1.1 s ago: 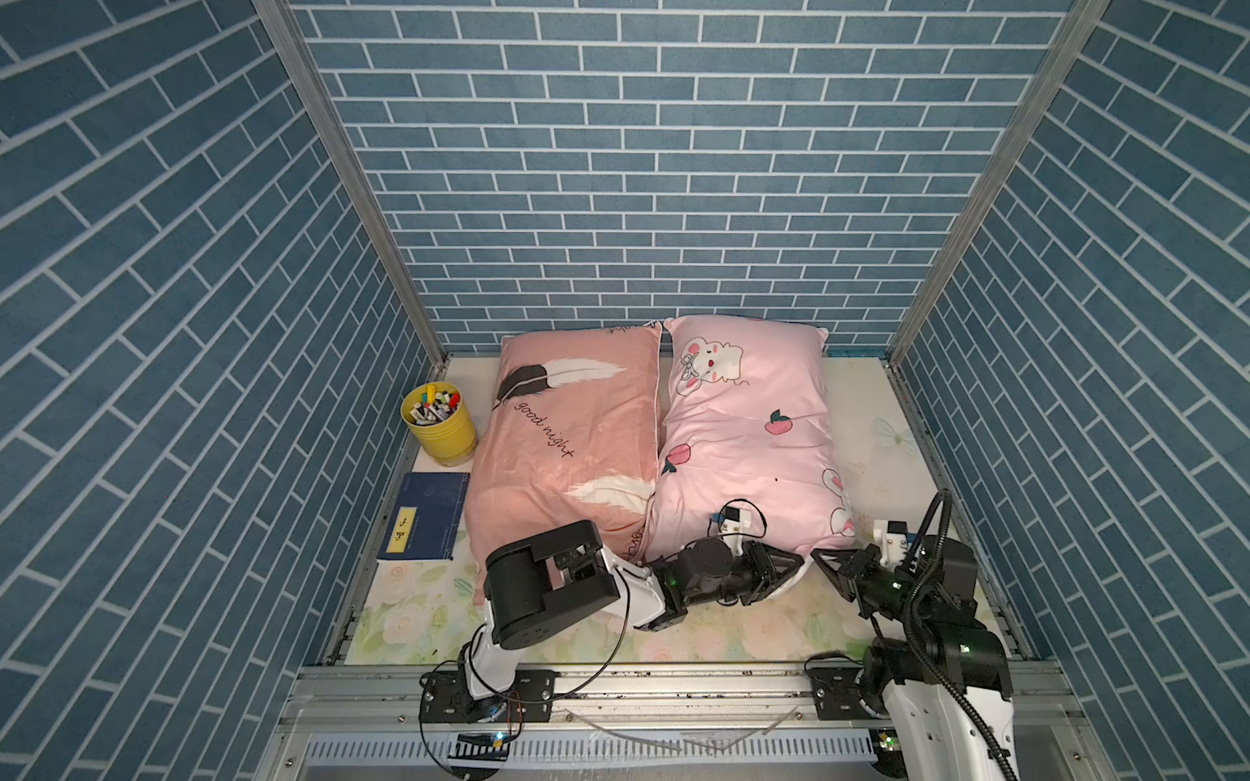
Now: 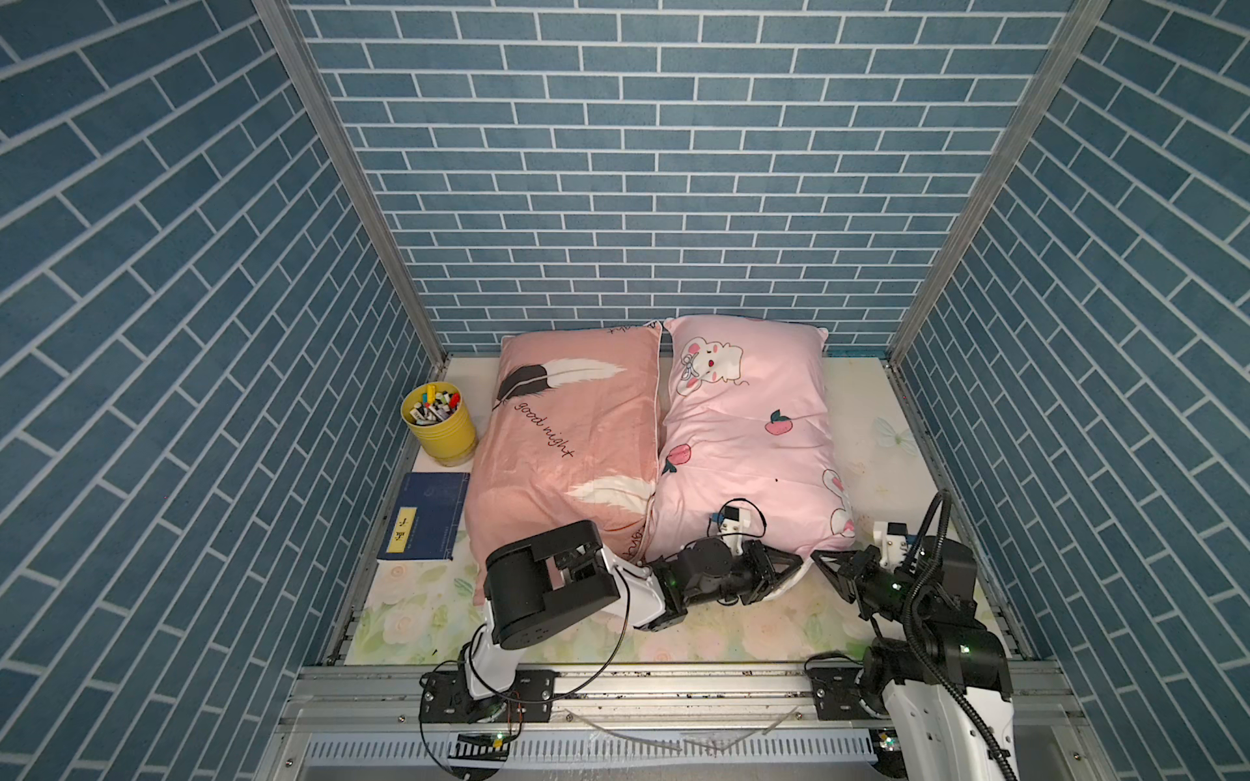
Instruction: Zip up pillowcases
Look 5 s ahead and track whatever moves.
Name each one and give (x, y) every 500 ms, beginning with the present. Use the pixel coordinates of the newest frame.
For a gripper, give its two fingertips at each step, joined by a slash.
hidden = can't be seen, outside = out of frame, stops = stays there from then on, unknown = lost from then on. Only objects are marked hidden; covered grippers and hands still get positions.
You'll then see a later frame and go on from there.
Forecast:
left gripper: (803, 558)/(803, 564) (803, 560)/(803, 564) (802, 560)/(802, 566) (800, 560)/(800, 565) (794, 561)/(794, 567) (784, 565)/(784, 570) (766, 569)/(766, 575) (750, 573)/(749, 578) (733, 574)/(731, 580) (717, 576)/(715, 582) (693, 578)/(691, 584)
right gripper: (812, 551)/(810, 555) (812, 551)/(810, 555) (815, 553)/(813, 556) (817, 552)/(816, 556) (822, 550)/(821, 554) (831, 548)/(829, 552) (836, 546)/(834, 550) (839, 544)/(837, 548) (842, 539)/(840, 542) stops

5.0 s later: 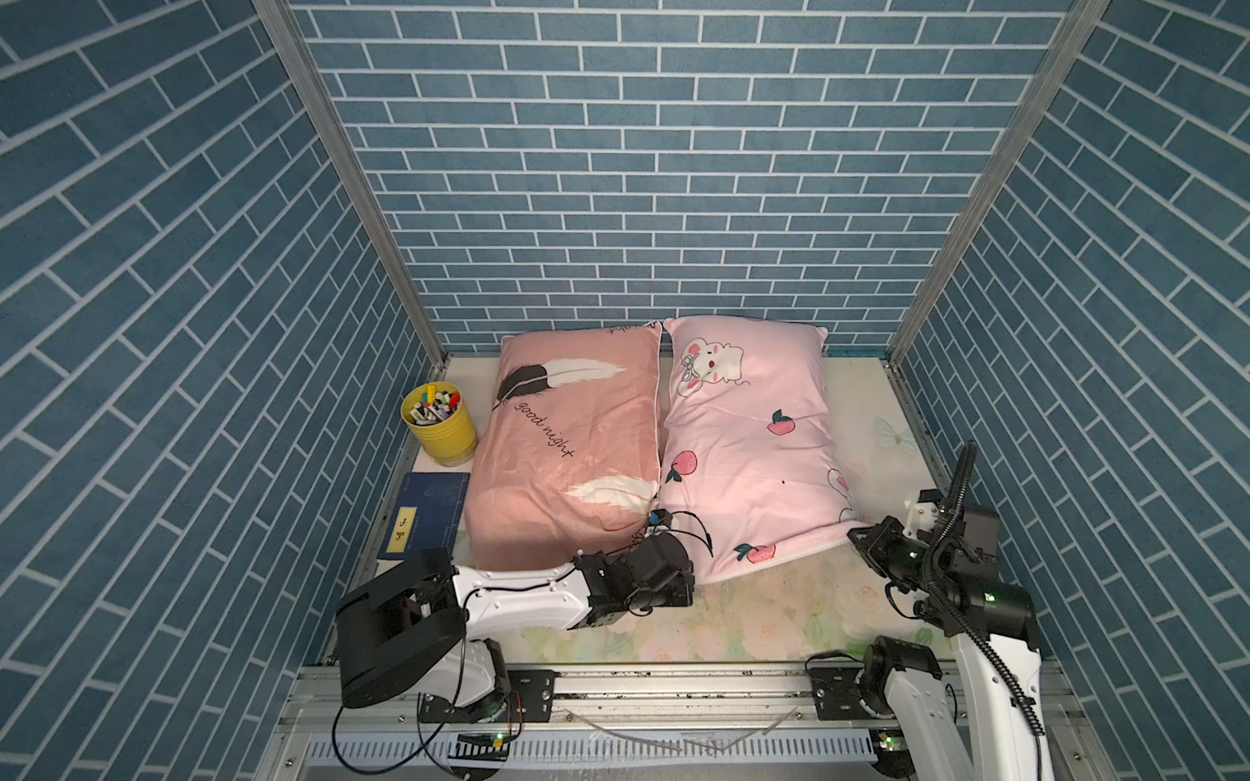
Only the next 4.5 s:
left gripper: (693, 578)/(691, 584) (676, 575)/(674, 581) (668, 568)/(666, 574) (660, 512)/(656, 537) (578, 488)/(595, 504) (483, 479)/(527, 483) (460, 476)/(521, 474) (460, 464)/(525, 456) stops
right gripper: (848, 531)/(846, 535) (850, 527)/(848, 532) (855, 519)/(853, 525) (866, 481)/(871, 515) (863, 474)/(864, 506) (856, 473)/(853, 501) (846, 471)/(853, 497) (841, 460)/(864, 479) (840, 457)/(871, 471) (840, 457)/(871, 471)

